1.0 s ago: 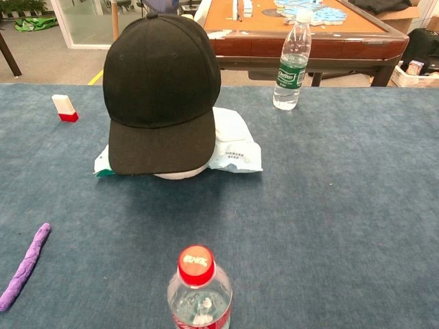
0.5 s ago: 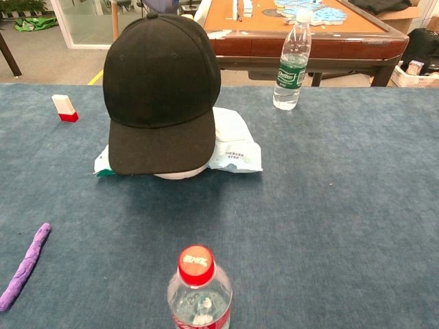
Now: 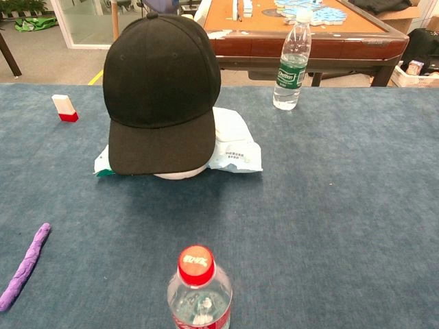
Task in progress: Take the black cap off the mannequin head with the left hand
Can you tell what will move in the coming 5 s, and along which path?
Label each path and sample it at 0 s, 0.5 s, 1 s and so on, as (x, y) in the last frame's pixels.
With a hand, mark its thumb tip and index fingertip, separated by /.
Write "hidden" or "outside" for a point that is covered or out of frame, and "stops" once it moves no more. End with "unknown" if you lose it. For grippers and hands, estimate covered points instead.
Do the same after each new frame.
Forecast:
black baseball cap: (162, 95) (162, 95) (162, 95) (162, 95) (162, 95) (162, 92) (164, 87) (163, 76) (160, 70) (164, 59) (164, 52)
left robot hand: outside (39, 200)/(16, 175) (80, 196)/(61, 172) (106, 194)/(84, 172) (126, 192)/(105, 171) (139, 183)/(117, 161) (150, 169)/(126, 148) (139, 138)/(140, 98) (132, 115)/(133, 61) (126, 94)/(130, 68) (123, 82)/(129, 69)

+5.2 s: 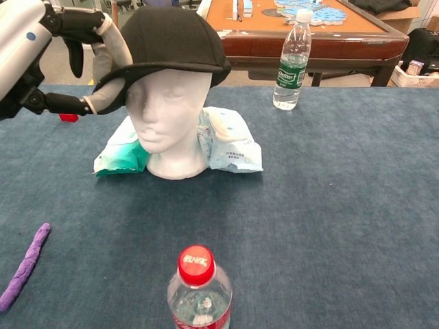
black baseball cap: (164, 51) (159, 35) (154, 25) (145, 15) (118, 14) (74, 24) (48, 48) (37, 79) (32, 113) (24, 135) (16, 171)
left robot hand: (123, 80)/(128, 67) (119, 29)/(123, 19) (117, 0)/(119, 0) outside outside outside outside outside outside outside outside

